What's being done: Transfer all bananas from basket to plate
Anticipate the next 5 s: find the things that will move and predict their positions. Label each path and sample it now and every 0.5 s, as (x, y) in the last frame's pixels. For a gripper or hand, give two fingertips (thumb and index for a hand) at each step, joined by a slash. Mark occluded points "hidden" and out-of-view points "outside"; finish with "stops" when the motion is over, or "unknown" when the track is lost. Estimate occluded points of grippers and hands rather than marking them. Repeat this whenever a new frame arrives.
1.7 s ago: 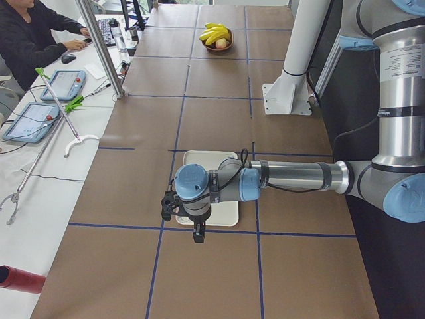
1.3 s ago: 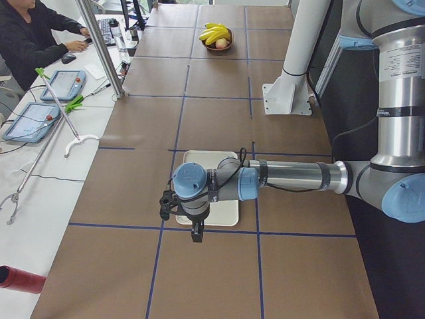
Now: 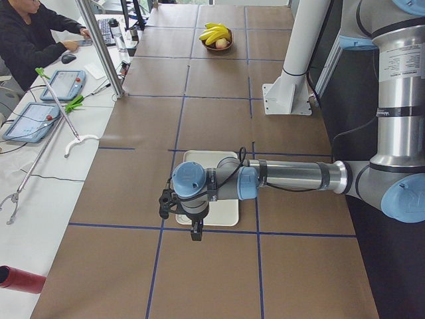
hand on the left: (76, 42)/(78, 45) (80, 42)/(83, 45) (82, 41)/(86, 44) (85, 41)/(89, 44) stops
robot's left gripper: (199, 234)/(202, 209) (199, 234)/(201, 209) (198, 232)/(201, 208) (198, 233)/(201, 208) (198, 233)/(201, 208) (198, 233)/(201, 208) (198, 233)/(201, 208) (198, 232)/(200, 207) (198, 230)/(200, 205) (198, 228)/(200, 203) (189, 220)/(192, 195)
robot's right gripper: outside outside (211, 10)/(209, 5) (216, 26)/(212, 21) (218, 34)/(214, 28) (220, 37)/(216, 31) (222, 37)/(218, 32) (222, 36)/(219, 32) (223, 37)/(220, 33) (222, 35)/(220, 32) (220, 25)/(219, 23)

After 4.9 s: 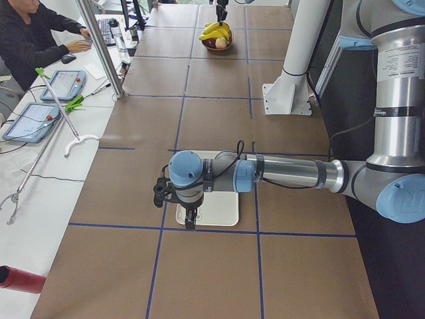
yellow banana: (216, 27) (214, 37) (211, 48) (209, 57) (212, 60) (214, 63) (215, 65) (215, 65) (213, 75) (207, 117) (201, 158)
robot's left gripper: (193, 223)/(196, 198) (172, 190)/(175, 168) (174, 135)/(174, 116) (189, 93)/(184, 76) (199, 75)/(194, 58) (208, 71)/(204, 55) (215, 72)/(210, 56) (212, 68)/(211, 61) (208, 68)/(206, 62) (194, 97)/(193, 92) (191, 155)/(190, 149)
robot's right gripper: (222, 27)/(220, 25) (210, 29)/(209, 27) (206, 42)/(206, 42) (213, 56)/(214, 56) (221, 62)/(221, 63) (222, 63)/(222, 64) (222, 63)/(222, 64) (222, 63)/(222, 64) (224, 61)/(223, 62) (224, 58)/(224, 59) (218, 52)/(219, 50)

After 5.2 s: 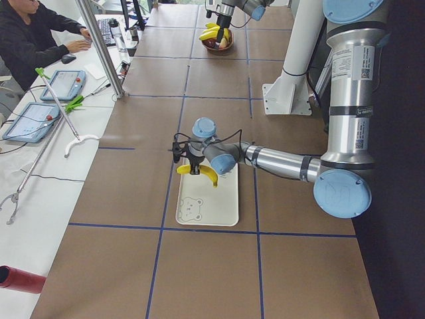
yellow banana: (199, 172) (201, 187) (202, 198) stops
yellow banana: (216, 31) (216, 31) (216, 31) (216, 31) (216, 31) (216, 31) (216, 31) (216, 30) (216, 30) (216, 29) (211, 24)
robot's left gripper: (192, 172)/(192, 167) (196, 196)/(195, 190) (195, 197)/(195, 182) (193, 175)/(191, 156) (188, 158)/(184, 140) (186, 154)/(182, 136) stops
robot's right gripper: (217, 50)/(218, 47) (215, 46)/(216, 43) (214, 42)/(214, 37) (220, 36)/(219, 30) (225, 31)/(224, 25) (224, 30)/(224, 24) (223, 31)/(224, 25) (222, 32)/(223, 27) (221, 33)/(222, 29) (219, 30)/(220, 28) (216, 22)/(216, 20)

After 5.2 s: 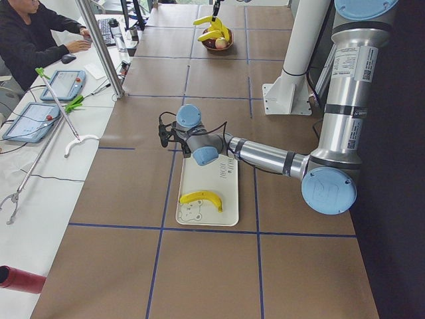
yellow banana: (209, 21) (202, 30) (209, 44) (217, 59) (223, 70) (223, 69) (223, 67) (221, 68) (213, 73) (210, 125) (207, 171)
robot's left gripper: (185, 153)/(182, 135) (183, 150)/(180, 131) (183, 125)/(178, 107) (190, 95)/(182, 79) (203, 82)/(195, 66) (213, 75)/(206, 60) (213, 72)/(210, 64) (213, 71)/(210, 65) (203, 80)/(200, 74) (192, 126)/(191, 120) (197, 174)/(197, 167)
robot's right gripper: (213, 22)/(213, 20) (206, 30)/(206, 30) (211, 52)/(212, 52) (226, 68)/(226, 69) (229, 70)/(229, 71) (229, 70)/(229, 71) (229, 70)/(229, 70) (230, 66)/(229, 68) (230, 58)/(229, 61) (219, 48)/(220, 50) (212, 43)/(213, 41)

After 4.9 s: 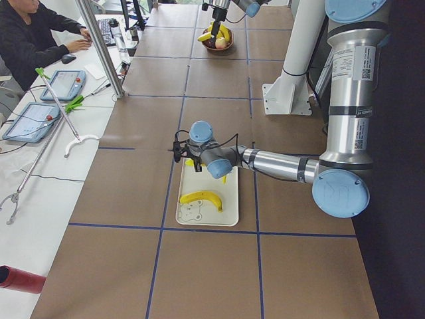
yellow banana: (207, 167) (205, 185) stops
robot's left gripper: (197, 167)/(196, 161) (197, 183)/(196, 172) (197, 176)/(196, 158) (193, 157)/(191, 138) (190, 148)/(187, 130) (189, 145)/(186, 126) stops
robot's right gripper: (212, 43)/(214, 42) (210, 41)/(212, 37) (213, 37)/(213, 32) (219, 26)/(219, 22) (223, 22)/(225, 20) (224, 24)/(228, 23) (224, 26)/(228, 24) (225, 29)/(228, 27) (225, 31)/(228, 28) (225, 32)/(227, 30) (224, 33)/(226, 32)

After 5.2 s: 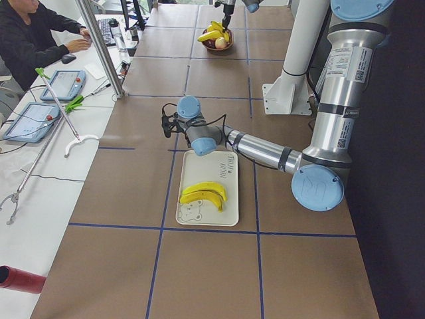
yellow banana: (221, 30) (221, 29) (218, 26) (214, 20) (213, 28) (215, 45) (217, 62) hidden hidden hidden hidden
robot's left gripper: (189, 143)/(186, 125) (189, 143)/(186, 125) (189, 143)/(186, 125) (189, 140)/(185, 123) (188, 123)/(184, 105) (190, 103)/(188, 86) (198, 90)/(198, 72) (205, 77)/(206, 60) (209, 69)/(209, 51) stops
robot's right gripper: (224, 33)/(226, 31) (225, 32)/(226, 31) (225, 27)/(226, 26) (221, 19)/(222, 19) (211, 32)/(212, 32) (213, 54)/(213, 54) (221, 67)/(220, 67) stops

